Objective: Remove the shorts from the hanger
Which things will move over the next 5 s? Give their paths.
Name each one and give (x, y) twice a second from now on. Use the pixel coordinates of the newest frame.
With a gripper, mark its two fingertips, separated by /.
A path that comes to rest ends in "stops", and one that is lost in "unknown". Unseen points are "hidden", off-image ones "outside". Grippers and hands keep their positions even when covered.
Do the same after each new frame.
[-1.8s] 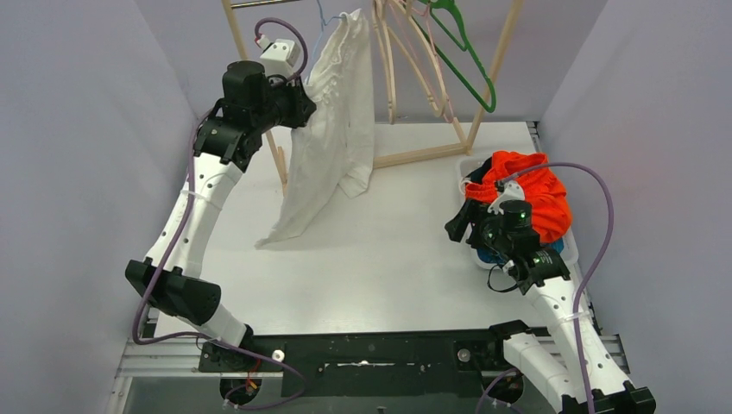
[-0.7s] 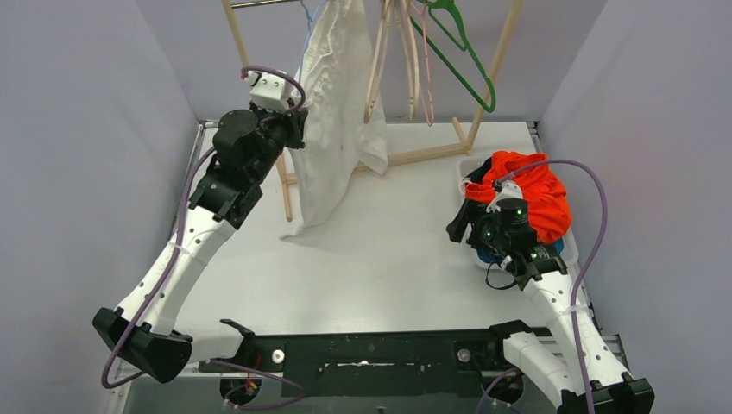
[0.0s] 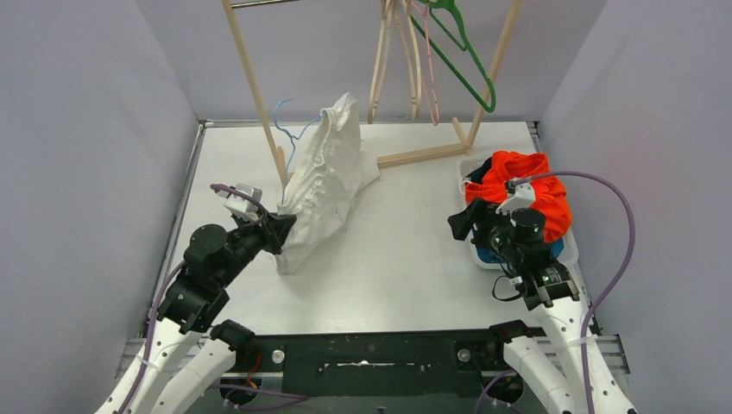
white shorts: (326, 183) (343, 215) (360, 241) (376, 267) (383, 278) (381, 279) stops
blue wire hanger: (303, 151) (340, 194) (365, 217) (391, 239) (398, 246) stops
robot's left gripper: (294, 214)/(294, 214) (321, 254)/(322, 254) (347, 285)/(347, 285) (363, 293)/(364, 293) (360, 287)/(360, 287) (358, 286)/(358, 286) (358, 289)/(359, 289) (356, 293)/(356, 293) (356, 293)/(356, 293) (352, 290)/(353, 291) (343, 275)/(355, 284)
robot's right gripper: (452, 218)/(476, 222) (445, 215)/(467, 213) (427, 221)/(446, 214) (407, 238)/(421, 226) (397, 231)/(408, 225) (391, 221)/(409, 215) (391, 219)/(404, 216) (392, 217)/(402, 215) (387, 219)/(396, 217) stops

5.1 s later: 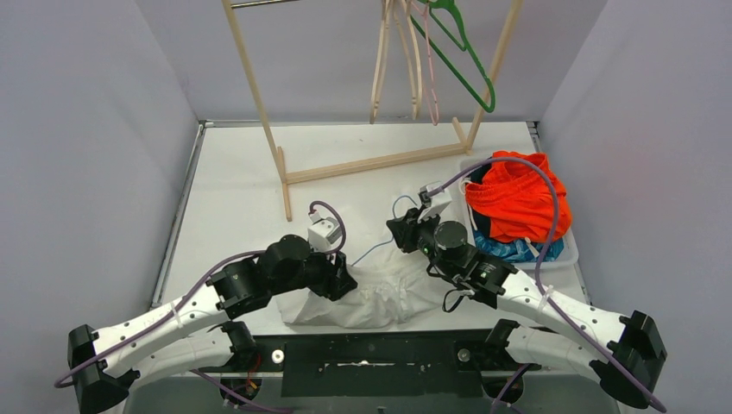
blue wire hanger: (396, 247) (394, 252) (396, 253) (396, 252) (398, 251) (400, 250) (398, 251) (395, 253) (382, 246) stops
robot's left gripper: (342, 272)/(354, 281) (344, 276)/(353, 282) (342, 272)/(347, 275) (339, 265)/(339, 265) (309, 255)/(309, 255) (312, 262)/(324, 265) (314, 264)/(333, 272) (330, 272)/(340, 278) (340, 281)/(340, 281) stops
robot's right gripper: (390, 221)/(391, 220) (387, 227)/(388, 227) (391, 228)/(392, 227) (397, 223)/(398, 223) (419, 219)/(420, 219) (415, 221)/(416, 221) (402, 225)/(403, 225) (396, 228)/(397, 227) (397, 228)/(411, 224) (390, 231)/(412, 225) (396, 225)/(403, 224)

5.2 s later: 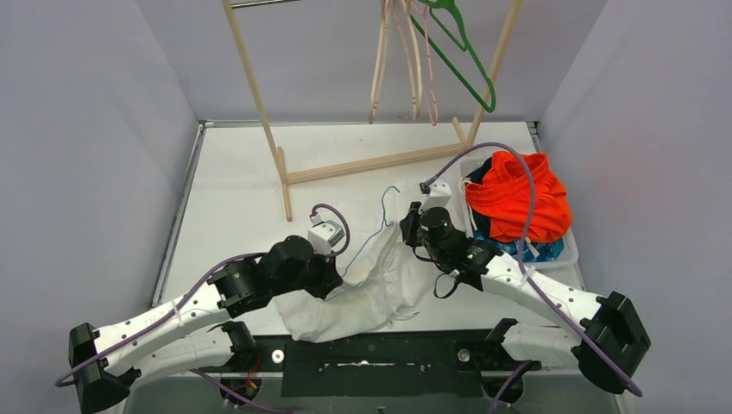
white shorts: (363, 274) (363, 274) (363, 274) (362, 268) (360, 261) stops
blue wire hanger: (379, 242) (377, 242) (376, 241) (365, 234) (352, 225) (343, 218) (341, 213) (347, 209) (343, 202) stops
robot's left gripper: (340, 278)/(340, 278) (338, 277)/(338, 277) (337, 277)/(337, 277) (322, 261)/(322, 261) (308, 257)/(308, 257) (292, 249)/(292, 249) (309, 248)/(309, 248) (315, 246)/(315, 246) (315, 248)/(318, 249) (317, 262)/(323, 265) (318, 263)/(318, 263)
robot's right gripper: (404, 222)/(405, 222) (395, 222)/(415, 221) (393, 233)/(400, 232) (420, 221)/(422, 222) (417, 228)/(419, 229) (408, 231)/(417, 232) (395, 219)/(411, 220) (327, 221)/(338, 222) (317, 214)/(317, 214) stops

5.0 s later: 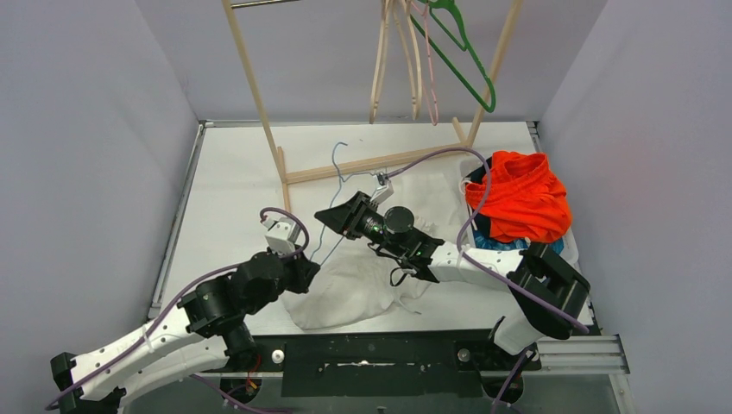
blue wire hanger: (343, 204) (331, 181) (325, 147) (315, 102) (310, 58) (314, 51) (315, 53) (316, 57) (312, 58) (316, 58) (308, 57)
robot's left gripper: (317, 263)/(317, 263) (305, 249)/(305, 249) (306, 213)/(306, 213) (289, 162)/(289, 162) (289, 136)/(289, 136) (294, 117)/(294, 117) (289, 129)/(303, 130) (267, 154)/(299, 158) (256, 225)/(286, 226) (244, 236)/(273, 230) (245, 233)/(274, 228)
robot's right gripper: (318, 213)/(322, 214) (336, 210)/(345, 212) (388, 205)/(406, 211) (417, 207)/(438, 216) (416, 210)/(438, 219) (415, 211)/(438, 220) (410, 212)/(433, 221) (405, 221)/(435, 224) (403, 232)/(434, 241) (377, 228)/(408, 239) (382, 241)/(400, 247)

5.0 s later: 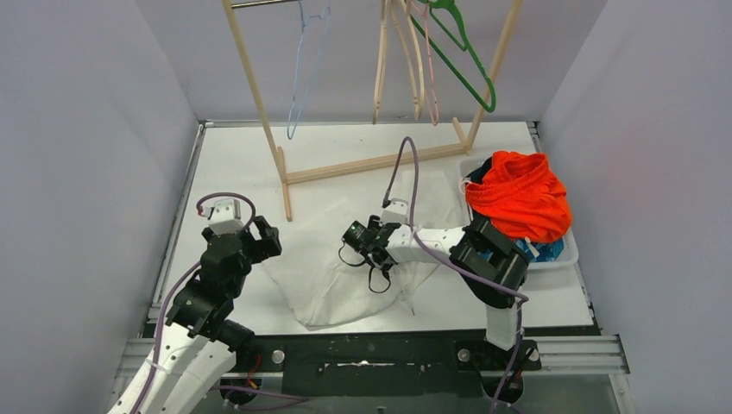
white shorts: (360, 258) (352, 268) (371, 263) (374, 268) (376, 272) (391, 270) (426, 256) (479, 216) (521, 206) stops
robot's right gripper: (383, 242)/(399, 246) (379, 238)/(384, 238) (399, 233)/(405, 232) (373, 284)/(403, 274) (377, 281)/(392, 278) (397, 272)/(399, 271) (433, 239)/(436, 239) (493, 200)/(496, 201) (520, 188)/(523, 189) (543, 181)/(546, 182) (516, 210)/(519, 212)

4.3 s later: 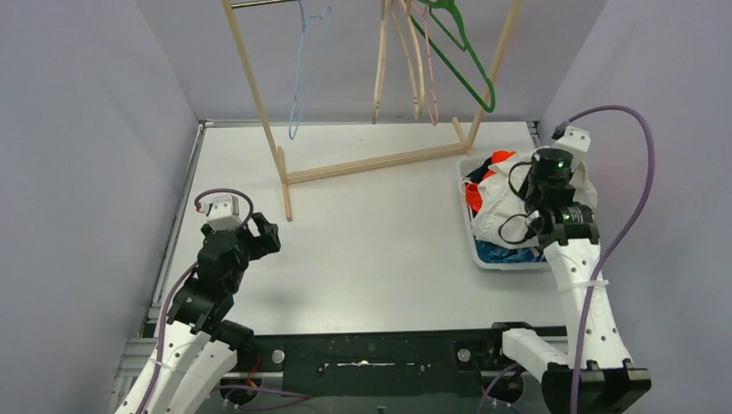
white shorts: (527, 202) (524, 205) (521, 208) (518, 212) (523, 209) (528, 208) (526, 210) (520, 217) (514, 223) (509, 224) (505, 220)
robot's left gripper: (245, 230)/(274, 225) (245, 230)/(274, 225) (245, 230)/(274, 225) (245, 230)/(274, 225) (246, 230)/(275, 225) (246, 230)/(275, 225) (246, 230)/(275, 225) (246, 230)/(274, 225) (246, 229)/(274, 225) (243, 230)/(272, 224) (224, 233)/(255, 220)
robot's right gripper: (539, 180)/(542, 181) (518, 204)/(520, 205) (517, 194)/(538, 204) (524, 177)/(543, 186) (492, 222)/(511, 232) (474, 240)/(486, 245) (486, 237)/(495, 243) (491, 192)/(511, 203) (543, 166)/(566, 182) (500, 200)/(518, 209) (516, 170)/(547, 188)

